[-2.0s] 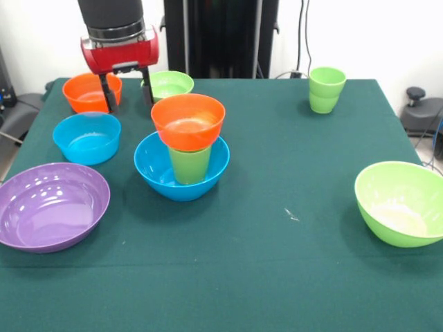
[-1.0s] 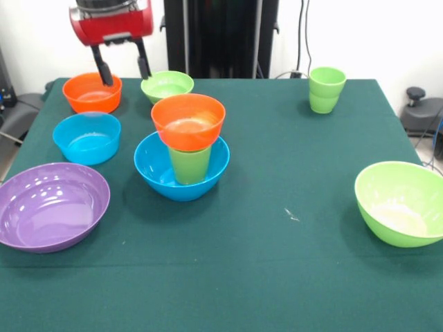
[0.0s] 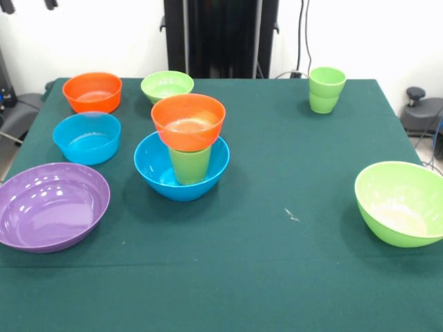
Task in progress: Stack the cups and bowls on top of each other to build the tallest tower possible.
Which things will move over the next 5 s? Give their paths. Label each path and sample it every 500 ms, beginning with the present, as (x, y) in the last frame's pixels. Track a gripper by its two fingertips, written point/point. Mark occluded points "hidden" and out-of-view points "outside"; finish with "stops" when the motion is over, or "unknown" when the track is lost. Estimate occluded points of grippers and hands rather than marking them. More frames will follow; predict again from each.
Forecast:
gripper: (52, 10)/(20, 13) (55, 4)/(23, 7) (58, 1)/(27, 4) outside outside outside outside outside (143, 8)/(124, 11) (162, 16)/(145, 18) (178, 10)/(162, 13)

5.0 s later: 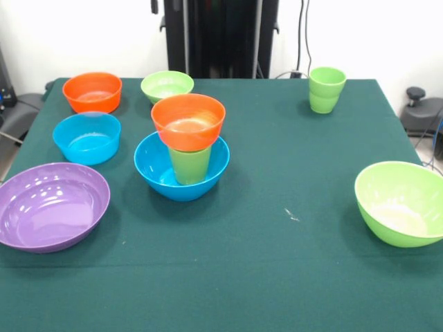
gripper: (178, 10)/(162, 13) (181, 10)/(165, 12) (185, 12)/(168, 13) (199, 19)/(181, 19) (200, 23)/(181, 23) (202, 24)/(185, 24) (204, 30)/(186, 29) (196, 39)/(177, 37) (189, 44)/(169, 40) (182, 34)/(159, 30) (188, 29)/(164, 25)

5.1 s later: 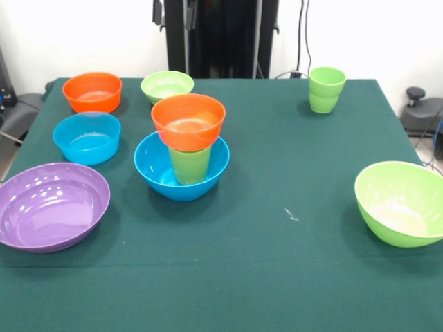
gripper: (188, 30)/(164, 25) (200, 31)/(176, 27) (233, 31)/(209, 28) (267, 32)/(245, 30) (283, 31)/(263, 28) (289, 30)/(268, 27) (302, 31)/(282, 27) (322, 38)/(302, 35) (334, 45)/(313, 41) (338, 44)/(316, 39) (346, 41)/(322, 36)

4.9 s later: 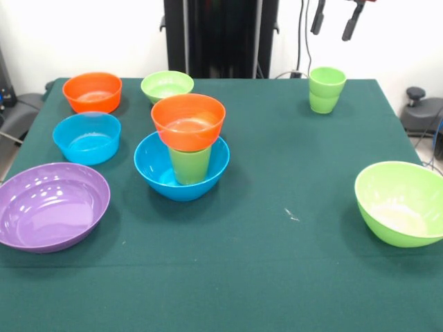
gripper: (343, 41)/(320, 36) (342, 44)/(319, 39) (327, 56)/(305, 50) (309, 71)/(288, 65) (303, 81)/(283, 75) (303, 83)/(283, 78) (312, 82)/(291, 76) (333, 77)/(310, 73) (341, 79)/(318, 77) (341, 85)/(318, 82) (342, 83)/(321, 81)

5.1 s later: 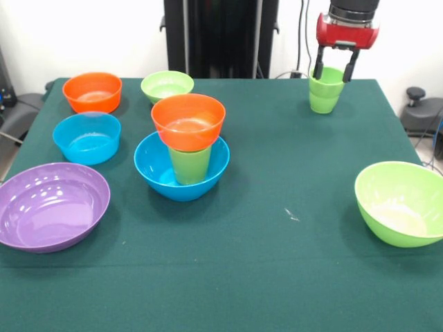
gripper: (344, 82)/(323, 80) (352, 76)/(329, 74) (349, 75)/(326, 72) (342, 78)/(320, 75) (351, 77)/(329, 74) (360, 75)/(338, 71) (350, 76)/(328, 72) (331, 81)/(311, 76) stops

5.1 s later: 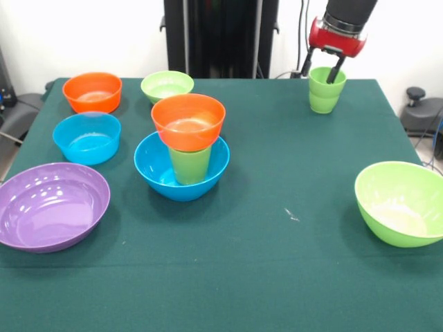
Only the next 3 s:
gripper: (327, 84)/(308, 78) (321, 85)/(302, 78) (316, 84)/(297, 78) (311, 87)/(292, 81) (306, 89)/(288, 83) stops

